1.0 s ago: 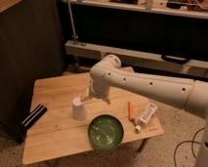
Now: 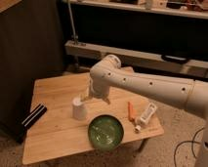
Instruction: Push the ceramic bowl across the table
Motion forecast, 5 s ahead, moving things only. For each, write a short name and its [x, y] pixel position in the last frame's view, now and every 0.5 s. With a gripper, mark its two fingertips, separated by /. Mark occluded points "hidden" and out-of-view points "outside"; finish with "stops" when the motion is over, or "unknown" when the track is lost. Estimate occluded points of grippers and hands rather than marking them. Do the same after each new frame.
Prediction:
green ceramic bowl: [106, 133] [106, 133] [106, 133] [106, 133] [106, 133] [106, 133] [106, 132] [105, 131] [103, 124] [102, 120] [99, 112]
robot's right gripper: [105, 103]/[82, 102] [105, 103]/[82, 102] [110, 107]/[87, 104] [103, 114]/[94, 113] [105, 121]/[103, 121] [104, 122]/[102, 122] [101, 120]/[100, 120] [102, 118]/[101, 118] [100, 113]/[99, 113] [99, 109]/[98, 108] [96, 104]/[94, 104]

